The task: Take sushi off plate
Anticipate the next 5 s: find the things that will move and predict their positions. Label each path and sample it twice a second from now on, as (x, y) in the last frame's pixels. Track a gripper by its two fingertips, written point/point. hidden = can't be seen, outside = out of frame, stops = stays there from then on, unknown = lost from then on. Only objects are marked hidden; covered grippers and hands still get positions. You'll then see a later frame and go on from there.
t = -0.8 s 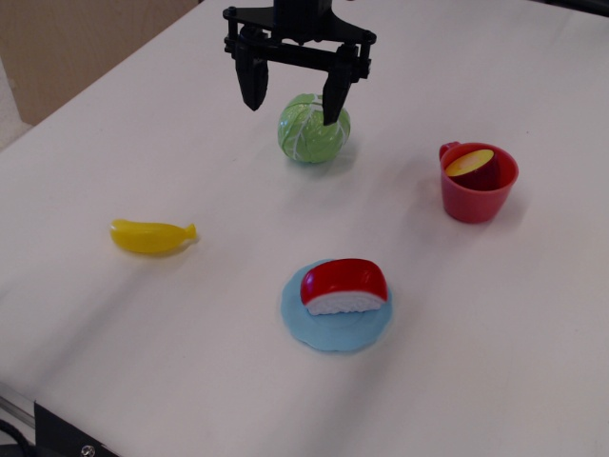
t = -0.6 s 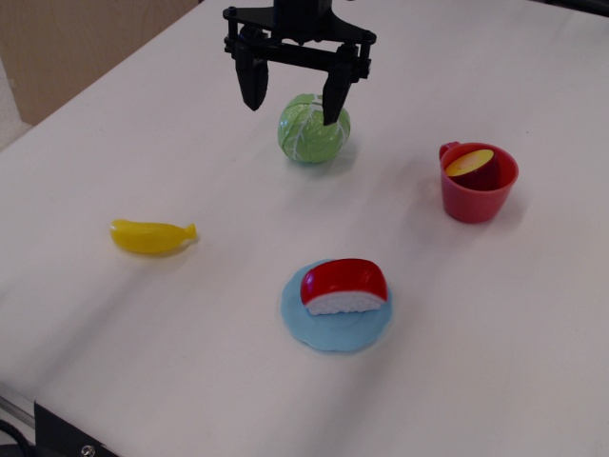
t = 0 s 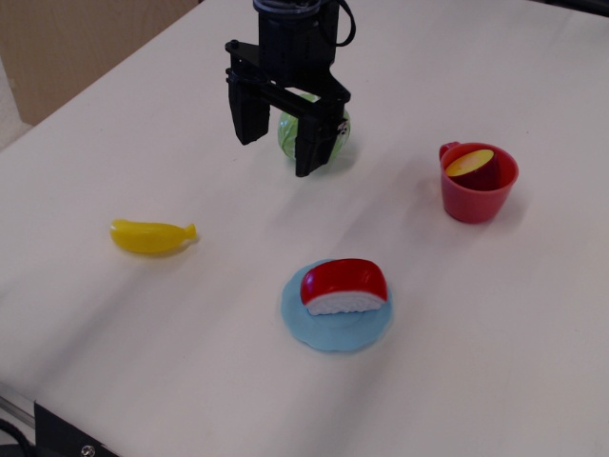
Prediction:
red and white toy sushi: (344, 287) (345, 287) (345, 288) (345, 289) (345, 289) (339, 277) (289, 214) (220, 145) (164, 127) (170, 143) (169, 162)
black robot gripper: (249, 143)/(306, 175) (270, 183)/(303, 232) (283, 211)/(314, 265) (297, 239)/(326, 298) (310, 267)/(337, 331) (305, 267)/(327, 310) (261, 213)/(290, 244) (197, 152)/(235, 173) (141, 139)/(180, 151) (149, 156)/(187, 168) (141, 167)/(193, 181)

